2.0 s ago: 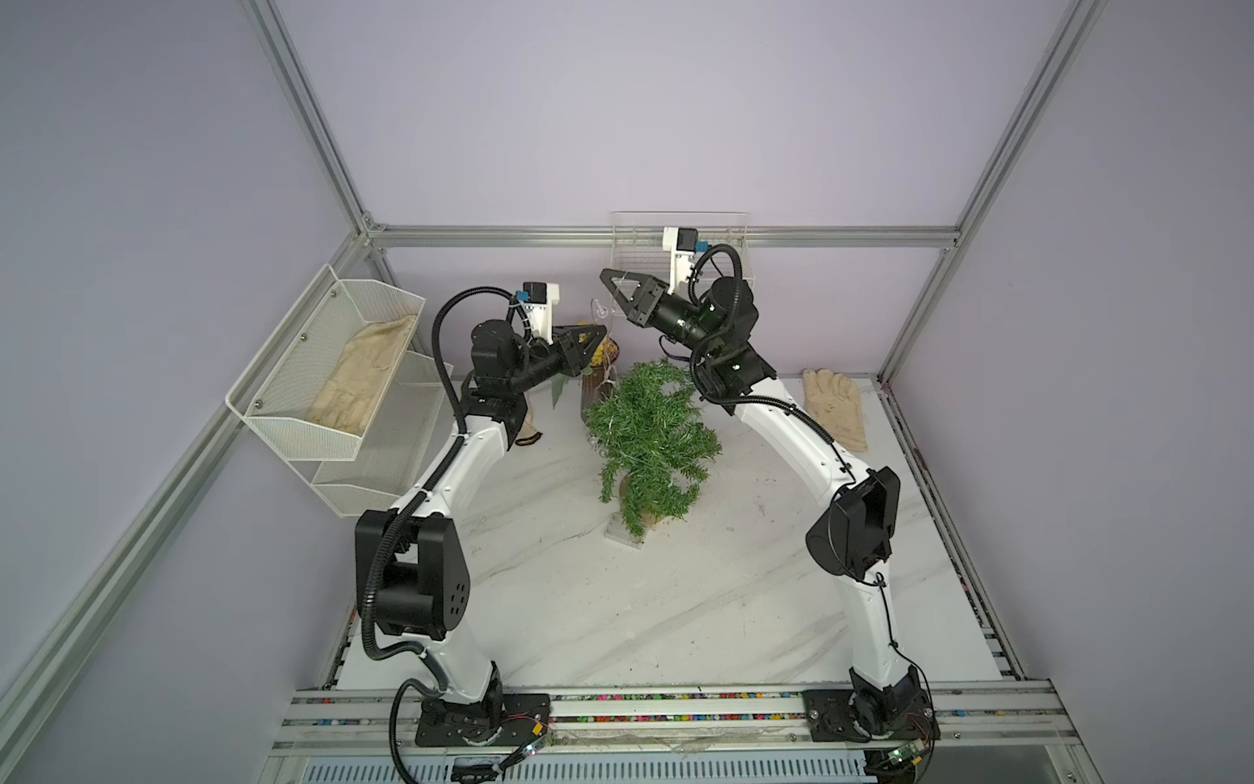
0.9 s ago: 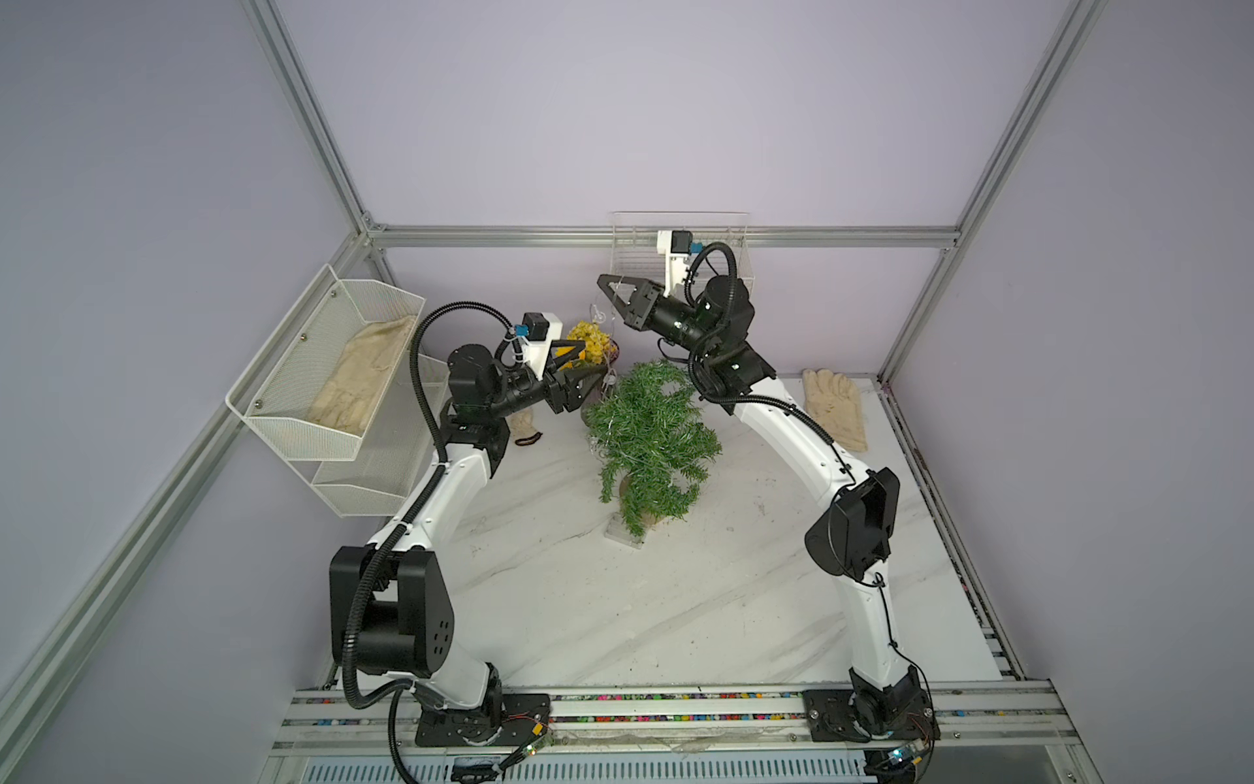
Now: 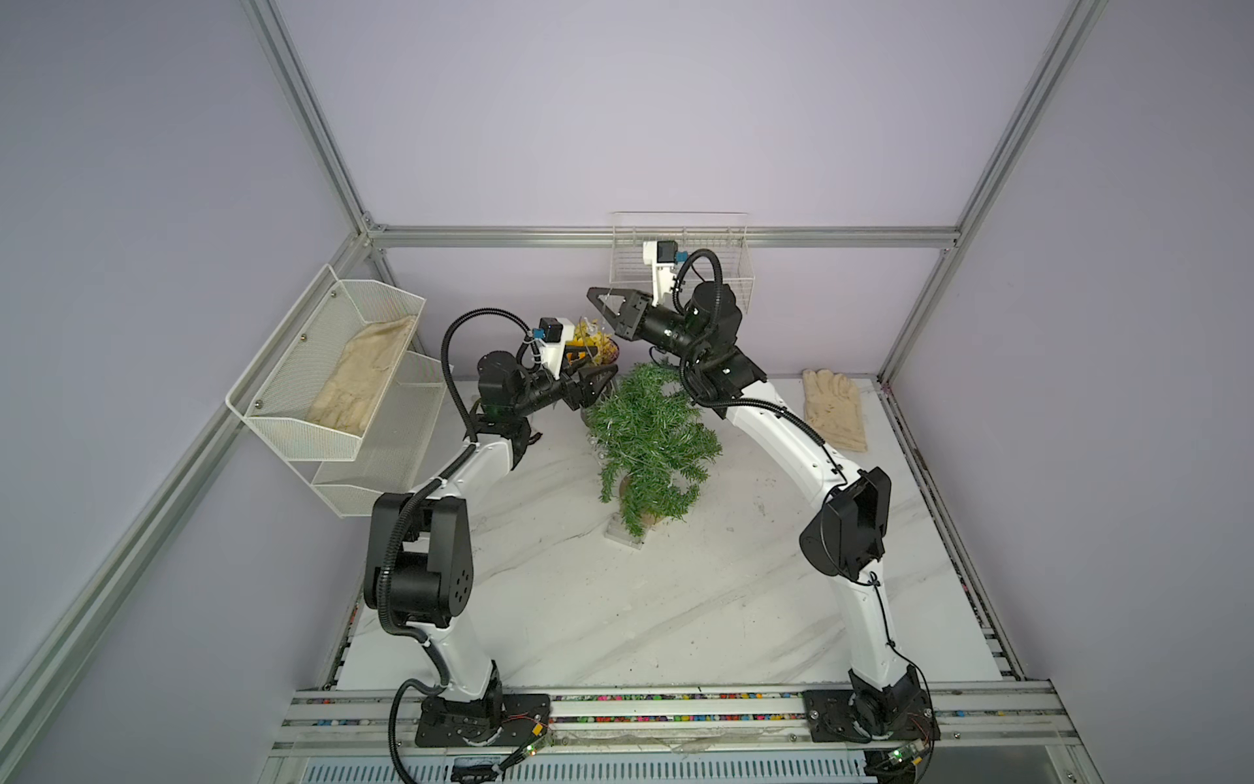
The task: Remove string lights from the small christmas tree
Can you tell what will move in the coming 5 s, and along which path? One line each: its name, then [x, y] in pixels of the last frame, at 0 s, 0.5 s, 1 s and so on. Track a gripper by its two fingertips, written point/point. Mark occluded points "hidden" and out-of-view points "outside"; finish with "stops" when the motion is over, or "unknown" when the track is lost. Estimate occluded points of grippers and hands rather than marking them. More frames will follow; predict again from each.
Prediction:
clear string lights with battery box: [615, 439] [615, 439] [607, 443] [588, 453] [631, 486] [661, 509] [676, 523] [675, 526] stops
robot's left gripper: [598, 349]/[616, 367] [600, 348]/[601, 349] [561, 321]/[562, 321] [538, 351]/[540, 352] [625, 408]/[627, 409] [700, 464]/[701, 465] [701, 460]/[702, 461] [699, 458]/[700, 459] [702, 451]/[703, 451] stops
robot's right gripper: [586, 293]/[587, 293] [584, 295]/[586, 295] [579, 314]/[592, 315] [596, 307]/[616, 307] [701, 340]/[720, 347] [730, 437]/[739, 447] [695, 497]/[703, 505] [678, 519]/[685, 529] [655, 533]/[663, 540] [645, 529]/[649, 536] [640, 532]/[642, 539]

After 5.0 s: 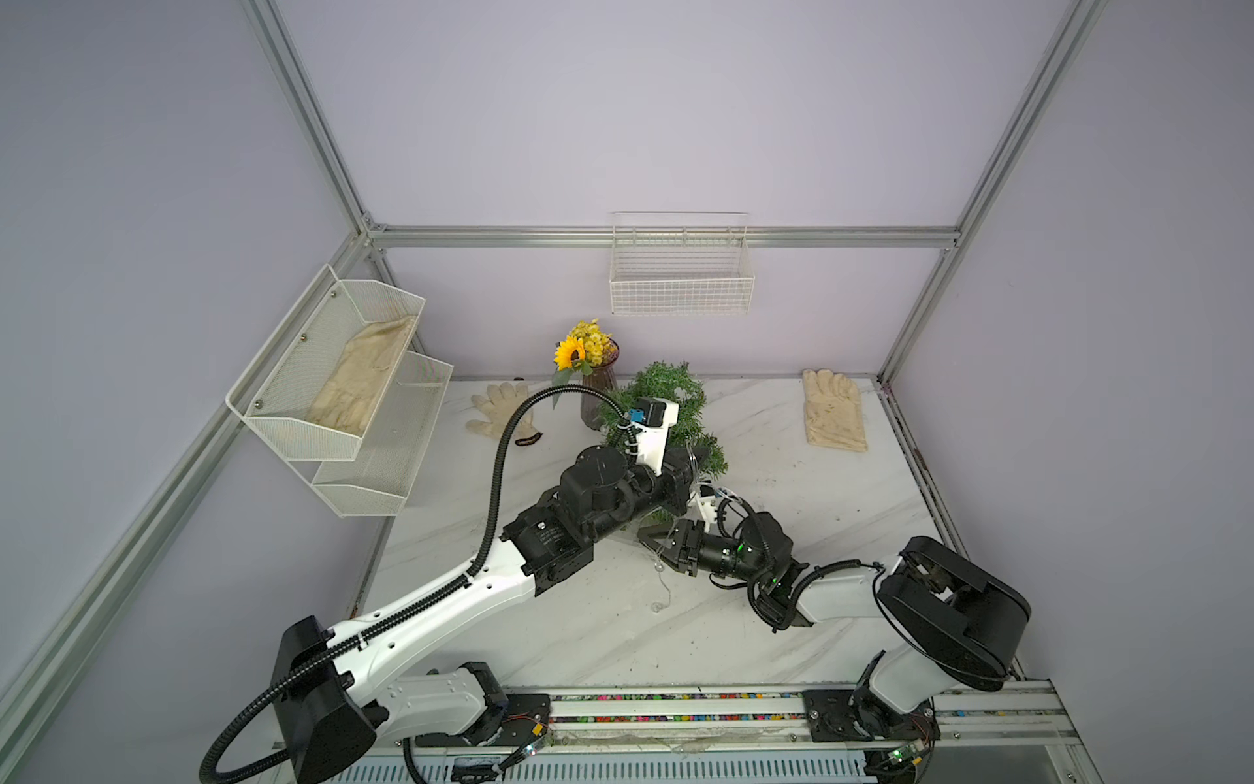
clear string lights with battery box: [666, 527] [668, 527] [684, 524] [686, 525] [684, 525] [682, 525] [685, 524] [688, 523] [690, 521] [703, 502] [731, 500]
robot's left gripper: [707, 450]/[708, 451] [706, 449]/[707, 450] [727, 457]/[728, 457] [737, 460]/[738, 461] [738, 460]/[740, 461] [739, 460]/[740, 460] [739, 460]/[740, 460] [738, 459]/[740, 460] [738, 459]/[739, 460] [756, 437]/[758, 438] [782, 460]/[783, 461]
robot's right gripper: [640, 532]/[642, 539] [658, 531]/[658, 531] [745, 493]/[746, 495] [705, 508]/[710, 513] [688, 502]/[697, 506] [679, 495]/[693, 501] [697, 497]/[704, 502] [705, 499]/[707, 500] [710, 494]/[712, 495] [719, 485]/[721, 486] [765, 473]/[767, 474]

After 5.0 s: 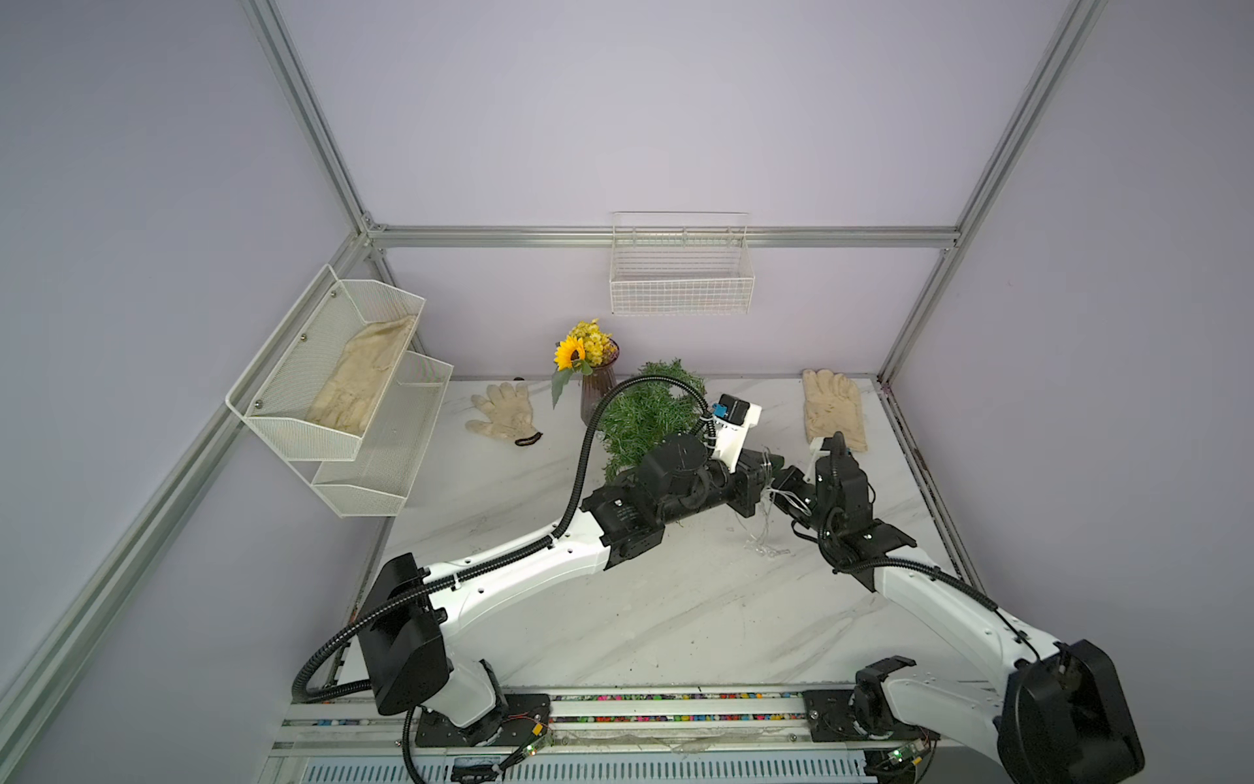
clear string lights with battery box: [731, 500] [725, 472] [713, 447] [709, 417] [696, 394] [649, 388] [629, 394] [628, 403] [625, 407] [618, 412] [595, 415]
robot's left gripper: [782, 460]/[783, 461] [788, 427]/[790, 428] [785, 371]/[787, 372] [797, 313]/[798, 314] [748, 268]/[750, 269] [665, 235]/[667, 236] [624, 261]/[628, 262] [633, 282]/[640, 287] [637, 286]/[643, 290] [635, 301]/[636, 301] [564, 277]/[565, 277]
robot's right gripper: [765, 473]/[767, 474] [755, 392]/[756, 394] [736, 305]/[737, 306] [734, 285]/[735, 285] [719, 280]/[720, 281] [693, 269]/[694, 270] [657, 276]/[658, 276] [635, 275]/[635, 275] [627, 276]/[628, 276] [623, 285]/[625, 285] [634, 295]/[648, 299]

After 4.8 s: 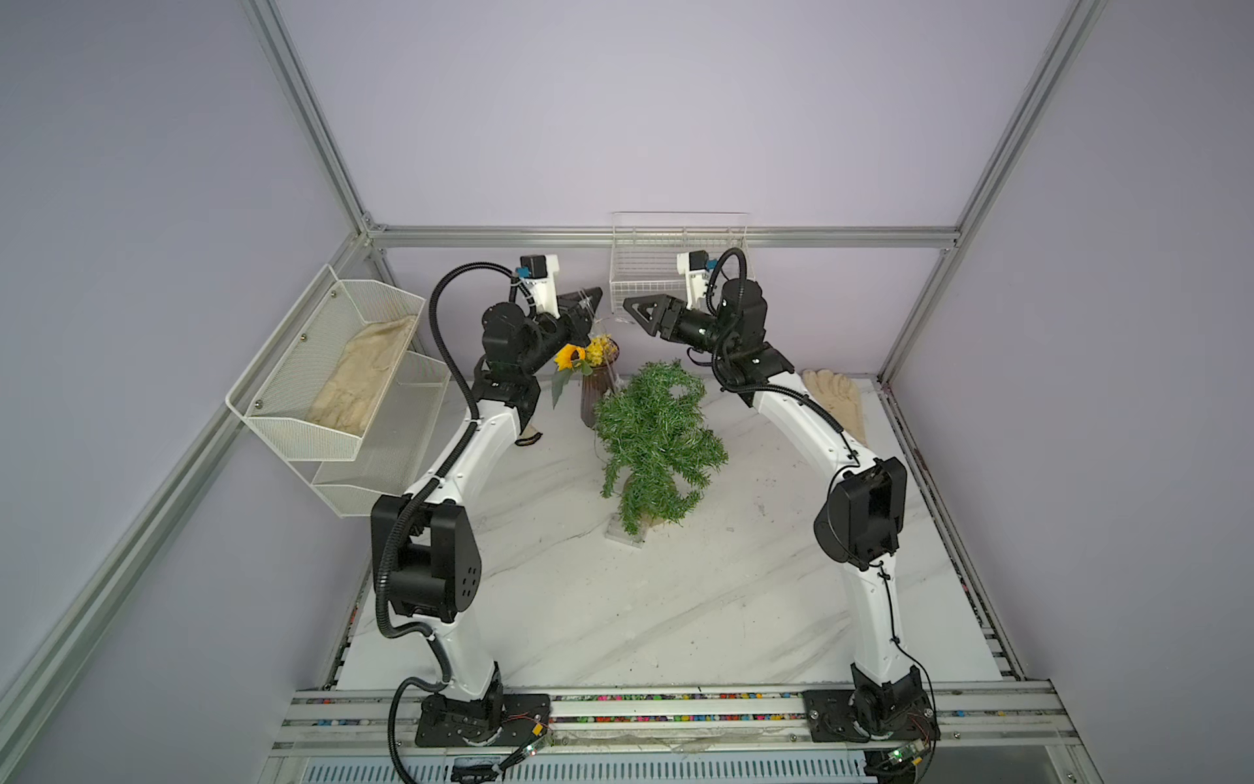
clear string lights with battery box: [609, 416] [573, 414] [545, 443] [578, 496] [596, 509] stops
robot's left gripper: [599, 290]/[600, 290] [507, 279]/[508, 279] [443, 314]/[445, 314] [529, 429]/[530, 429] [593, 445]/[597, 445] [605, 442]/[614, 444] [600, 446]/[614, 449] [603, 454]/[612, 455] [601, 448]/[614, 451] [605, 435]/[616, 437] [605, 433]/[606, 433]
robot's right gripper: [623, 302]/[637, 306] [677, 278]/[692, 283] [721, 340]/[739, 351] [719, 399]/[736, 410] [715, 426]/[731, 436] stops

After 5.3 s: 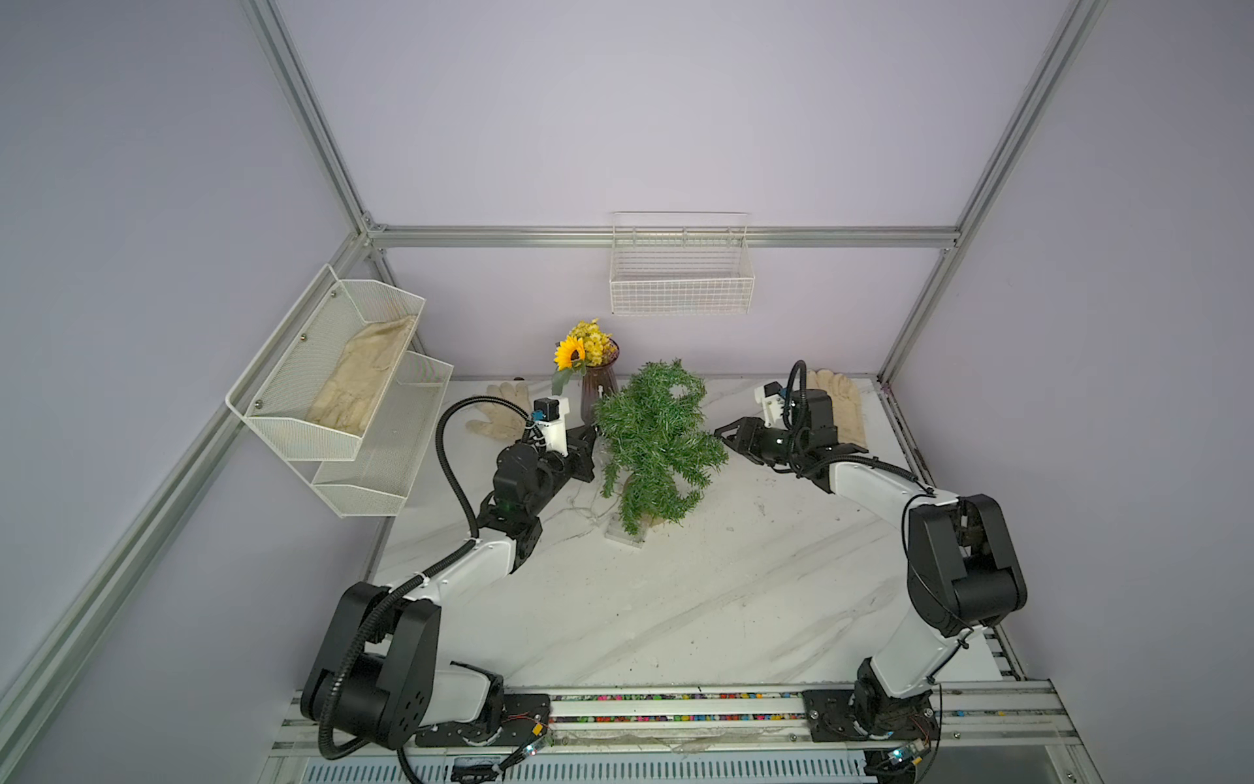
clear string lights with battery box: [598, 512] [598, 514] [598, 520] [598, 521] [597, 518] [594, 514] [587, 508] [582, 510] [575, 519] [548, 524] [522, 513]
robot's left gripper: [597, 426]/[598, 426] [589, 427]/[605, 432] [596, 427]/[609, 432] [604, 432]/[612, 435] [596, 422]/[597, 423] [579, 402]/[580, 402] [586, 382]/[587, 383] [540, 395]/[541, 395] [533, 455]/[534, 455] [485, 426]/[487, 426] [454, 376]/[456, 376]

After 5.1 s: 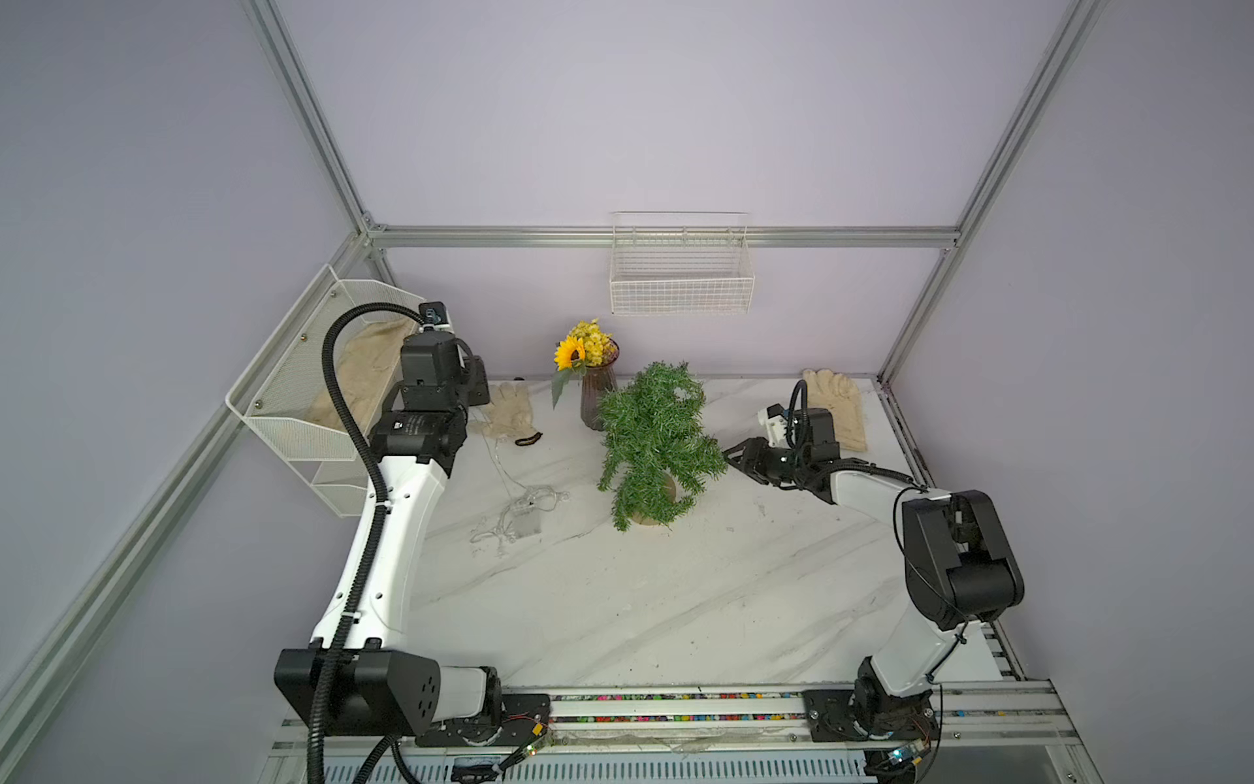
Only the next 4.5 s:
robot's left gripper: [454, 366]/[456, 365] [486, 406]/[488, 406] [492, 458]/[522, 449] [473, 483]/[523, 465] [486, 512]/[528, 483] [498, 510]/[543, 491] [466, 485]/[517, 475] [469, 492]/[519, 490] [476, 474]/[527, 473] [473, 490]/[522, 485]
robot's right gripper: [722, 455]/[732, 461] [723, 460]/[732, 467] [723, 463]/[732, 470] [722, 460]/[736, 470] [768, 426]/[804, 443] [799, 455]/[846, 465] stops

